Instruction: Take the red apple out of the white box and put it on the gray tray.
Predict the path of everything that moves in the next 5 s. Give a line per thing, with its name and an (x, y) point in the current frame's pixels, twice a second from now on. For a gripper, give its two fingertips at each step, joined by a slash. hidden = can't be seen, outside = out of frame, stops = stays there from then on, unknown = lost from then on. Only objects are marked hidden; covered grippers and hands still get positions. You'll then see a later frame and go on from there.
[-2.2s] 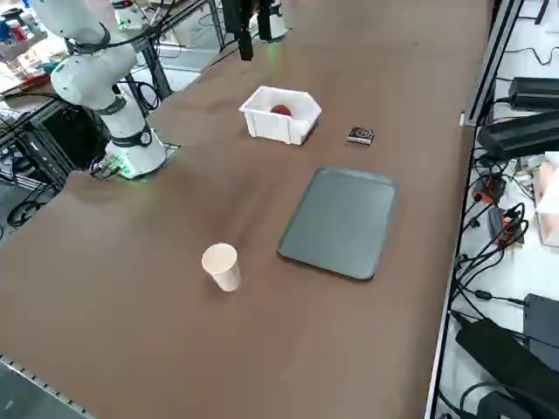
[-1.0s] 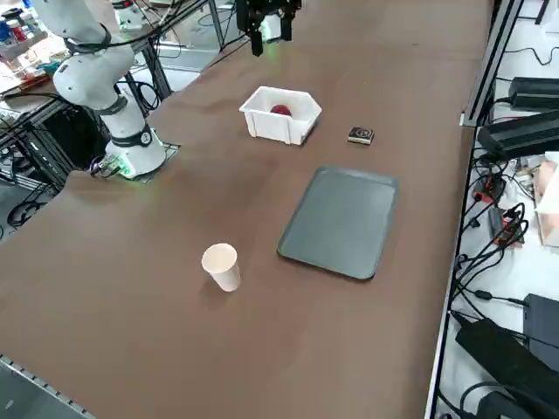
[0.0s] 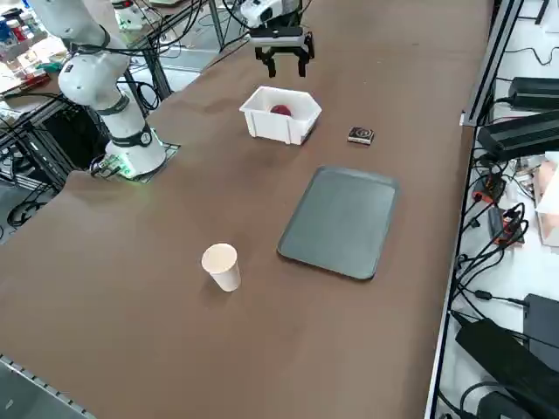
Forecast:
gripper: (272, 76)/(303, 76) (271, 82)/(297, 86) (268, 92)/(293, 97) (271, 103)/(295, 107) (270, 107)/(292, 111) (269, 112)/(292, 117) (270, 113)/(292, 117) (271, 114)/(292, 119) (269, 116)/(291, 120) (269, 116)/(290, 120) (265, 116)/(287, 122)

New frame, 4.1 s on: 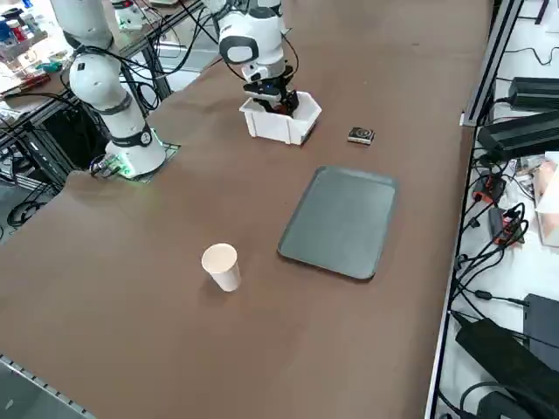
red apple: (280, 115) (280, 115) (280, 115) (280, 115) (280, 115) (280, 115) (280, 115) (281, 115) (281, 115) (282, 108) (282, 93)
gripper: (269, 116)/(291, 120) (268, 116)/(289, 121) (265, 117)/(286, 123) (265, 117)/(287, 123) (267, 114)/(288, 121) (268, 114)/(289, 121) (268, 117)/(289, 124) (269, 118)/(289, 124) (270, 118)/(289, 123) (271, 115)/(290, 120) (271, 92)/(292, 100)

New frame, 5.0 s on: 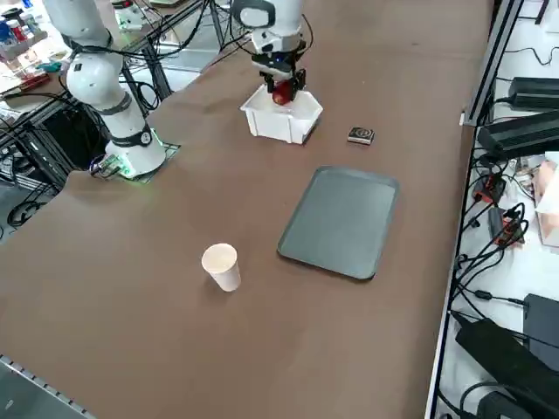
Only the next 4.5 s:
red apple: (282, 93) (297, 119) (311, 144) (324, 164) (333, 168) stops
gripper: (271, 92)/(292, 100) (276, 77)/(301, 84) (285, 118)/(314, 122) (316, 168)/(321, 169) (320, 178)/(322, 178) (315, 174)/(336, 169) (316, 165)/(339, 150) (312, 145)/(329, 124) (293, 99)/(307, 77) (262, 59)/(278, 39)

